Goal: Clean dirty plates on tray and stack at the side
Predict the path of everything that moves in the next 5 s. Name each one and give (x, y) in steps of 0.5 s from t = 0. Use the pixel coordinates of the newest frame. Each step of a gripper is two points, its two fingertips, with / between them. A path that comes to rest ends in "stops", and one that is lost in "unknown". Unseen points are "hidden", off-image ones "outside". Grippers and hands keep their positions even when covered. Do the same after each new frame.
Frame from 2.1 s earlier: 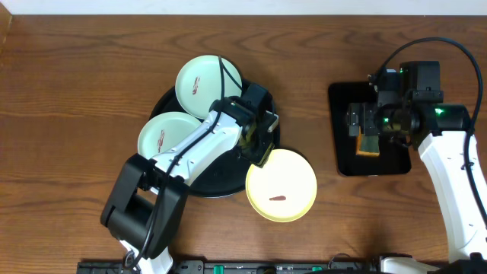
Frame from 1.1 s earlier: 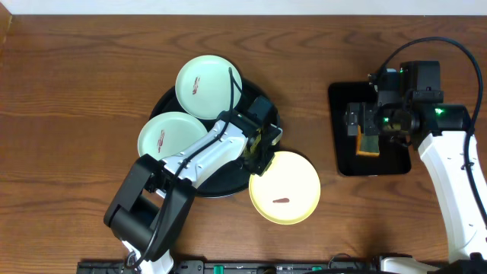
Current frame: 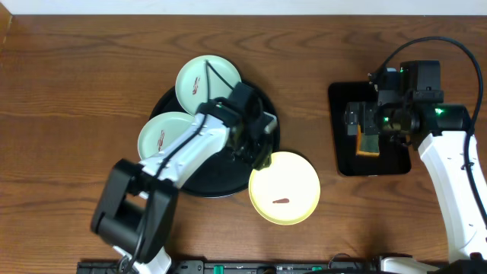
yellow plate: (285, 188) (285, 188) (286, 189) (288, 187) (263, 148) (248, 140) (233, 132) (232, 131) (234, 132) stops
robot's left gripper: (252, 155)/(269, 164) (257, 161)/(270, 168) (257, 165)/(270, 172) (263, 170)/(265, 171) (229, 136)/(230, 136) (201, 130)/(203, 130) (198, 136)/(199, 136) (196, 137)/(202, 135) (193, 139)/(205, 135) (196, 129)/(208, 126) (202, 131)/(203, 130)
robot's right gripper: (342, 116)/(380, 115) (342, 116)/(380, 115) (342, 116)/(380, 115) (342, 116)/(380, 115) (343, 116)/(379, 115) (366, 123)/(399, 131) (362, 142)/(383, 146) (353, 140)/(375, 144) (351, 133)/(376, 136) stops

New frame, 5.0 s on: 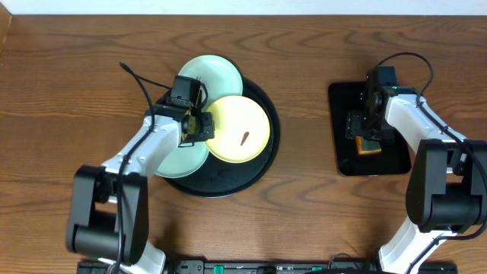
yellow plate: (237, 129) (237, 129) (240, 131) (247, 134) (253, 137) (253, 138) (254, 141) stops
robot's left gripper: (202, 131)/(204, 131) (199, 131)/(209, 129) (204, 130)/(221, 130) (213, 130)/(226, 131) (218, 135)/(227, 136) (217, 136)/(228, 137) (223, 137)/(224, 137) (203, 131)/(204, 131) (212, 130)/(224, 130) (219, 134)/(230, 135) (225, 137)/(226, 137)
robot's right gripper: (351, 133)/(376, 137) (352, 134)/(380, 138) (352, 135)/(380, 138) (352, 135)/(380, 138) (352, 135)/(380, 138) (352, 135)/(380, 139) (358, 137)/(376, 139) (354, 135)/(389, 139) (352, 139)/(386, 142) (351, 136)/(385, 140) (355, 140)/(376, 142)

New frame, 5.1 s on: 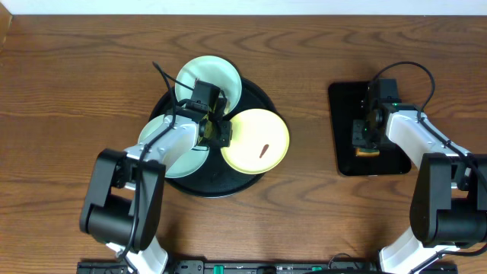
yellow plate: (255, 142) (253, 141) (250, 140) (247, 141) (242, 142) (242, 142) (242, 142) (242, 142) (242, 142) (245, 141) (249, 139)
robot's left gripper: (222, 138)/(223, 138) (211, 132)/(212, 132) (211, 129)/(223, 129) (220, 134)/(234, 135) (221, 135)/(234, 134) (205, 129)/(219, 129) (206, 128)/(219, 128) (206, 127)/(219, 127) (206, 125)/(219, 125) (218, 133)/(229, 133) (220, 134)/(222, 134)
robot's right gripper: (358, 140)/(374, 142) (367, 142)/(367, 142) stops

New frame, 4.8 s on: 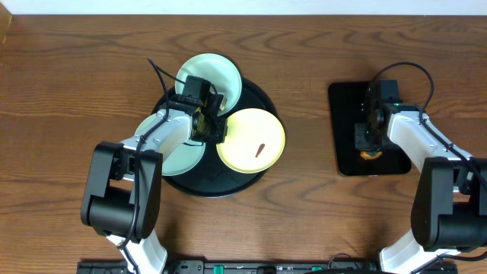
yellow plate: (250, 141) (248, 137) (237, 132) stops
mint green plate: (208, 85) (208, 85) (198, 83) stops
orange and green sponge: (371, 145) (371, 148) (375, 145) (375, 140) (377, 130) (377, 128) (373, 105) (292, 88) (240, 113) (242, 123) (244, 131)
robot's left gripper: (220, 134)/(223, 134) (216, 132)/(217, 132) (203, 128)/(204, 128) stops
robot's right gripper: (370, 144)/(370, 144) (371, 148)/(371, 148) (375, 146)/(375, 146) (375, 136)/(375, 136) (379, 130)/(379, 130) (379, 128)/(379, 128) (371, 104)/(371, 104) (272, 76)/(272, 76) (242, 120)/(242, 120) (249, 123)/(249, 123) (253, 127)/(253, 127)

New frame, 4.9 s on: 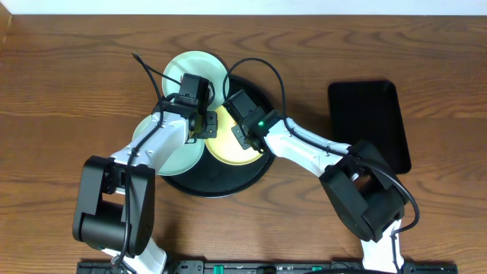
orange and green sponge: (243, 131) (245, 132) (246, 133) (247, 133) (248, 133) (246, 134) (244, 138) (239, 137) (242, 126) (235, 132) (231, 141)
robot's right gripper: (252, 127)/(252, 127) (251, 130)/(252, 129) (249, 135)/(259, 130) (248, 136)/(260, 130) (255, 133)/(257, 132) (251, 136)/(251, 136) (245, 144)/(245, 144) (239, 144)/(239, 144) (242, 125)/(242, 125) (236, 136)/(236, 136) (231, 144)/(231, 144)

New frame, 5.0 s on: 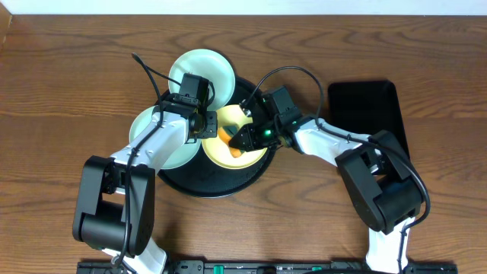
orange and green sponge: (231, 141) (228, 147) (242, 125) (277, 118) (310, 129) (342, 142) (355, 148) (355, 149) (357, 146) stops
robot's right gripper: (231, 144)/(231, 144) (230, 152)/(230, 152) (246, 126)/(246, 126) (273, 118)/(273, 118) (355, 141)/(355, 141) (350, 147)/(365, 148) (350, 147)/(364, 148) (354, 139)/(368, 141) (354, 132)/(377, 136) (354, 130)/(379, 134) (360, 130)/(385, 135)

